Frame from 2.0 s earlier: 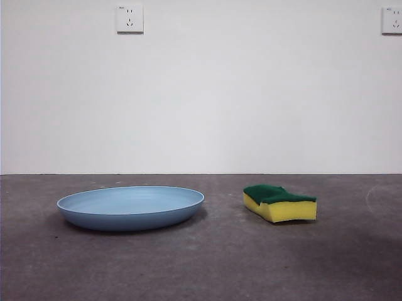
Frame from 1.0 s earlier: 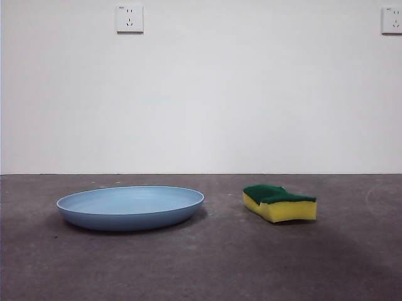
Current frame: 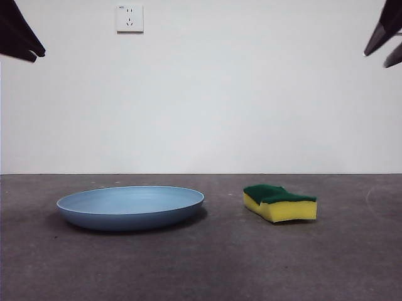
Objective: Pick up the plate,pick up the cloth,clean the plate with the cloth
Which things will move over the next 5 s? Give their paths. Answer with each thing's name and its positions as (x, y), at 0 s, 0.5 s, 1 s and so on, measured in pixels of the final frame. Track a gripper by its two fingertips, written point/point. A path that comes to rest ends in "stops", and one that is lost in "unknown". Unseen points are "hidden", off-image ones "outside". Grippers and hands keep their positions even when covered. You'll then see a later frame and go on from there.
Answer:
blue plate: (131, 208) (131, 208) (131, 208) (131, 201) (121, 149) (104, 110) (99, 113) (100, 113) (116, 121) (182, 106) (182, 111)
yellow and green sponge: (279, 204) (279, 204) (279, 204) (279, 204) (279, 204) (279, 204) (278, 203) (277, 204) (257, 100) (209, 83) (192, 104)
left gripper: (35, 61)/(44, 55) (40, 121)/(72, 110) (54, 189)/(90, 180) (71, 189)/(87, 188) (67, 131)/(72, 134) (49, 89)/(55, 93) (44, 91)/(50, 96) (44, 91)/(51, 95) (61, 99)/(68, 103) (120, 87)/(127, 90) (121, 88)/(127, 91)
right gripper: (365, 55)/(385, 66) (343, 45)/(387, 73) (339, 43)/(386, 74) (321, 46)/(367, 77) (277, 83)/(321, 101) (251, 167)/(293, 168) (252, 199)/(285, 196) (268, 211)/(278, 203) (250, 107)/(260, 98) (202, 91)/(213, 82) (185, 113)/(197, 103)

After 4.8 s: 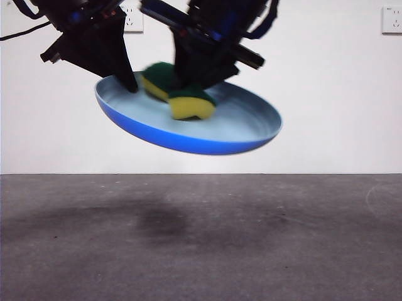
blue plate: (188, 114) (174, 108) (180, 97) (186, 88) (168, 108) (148, 118) (144, 200) (140, 206) (136, 211) stops
yellow and green sponge: (178, 92) (208, 118) (170, 101) (143, 90) (219, 101) (181, 77) (250, 24) (262, 51) (274, 84) (280, 166) (284, 202)
left gripper: (128, 88)/(134, 92) (112, 87)/(119, 90) (115, 82)/(122, 84) (119, 77)/(126, 79) (104, 91)/(111, 94) (91, 98)/(98, 101) (94, 178)/(100, 181) (82, 135)/(109, 132) (66, 85)/(112, 76) (34, 18)/(84, 1) outside
right gripper: (171, 97)/(183, 88) (201, 132)/(211, 120) (163, 110)/(174, 101) (136, 97)/(148, 89) (213, 110)/(222, 100) (176, 82)/(185, 75) (243, 33)/(252, 21) (255, 61)/(264, 49) (267, 94)/(275, 83) (274, 173)/(281, 165) (269, 209)/(289, 200)

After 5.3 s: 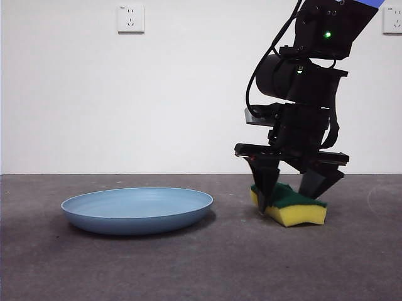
left gripper: outside outside (34, 33)/(45, 31) (35, 69)/(38, 65) (33, 96)/(36, 92) (6, 90)/(9, 86) outside outside outside outside outside
right gripper: (263, 213)/(298, 204) (262, 148)/(312, 151) (291, 55)/(307, 57) (328, 49)/(332, 52) (364, 70)/(368, 76) (364, 70)/(368, 76) (364, 70)/(368, 76) (364, 70)/(368, 76) (364, 70)/(368, 77) outside outside

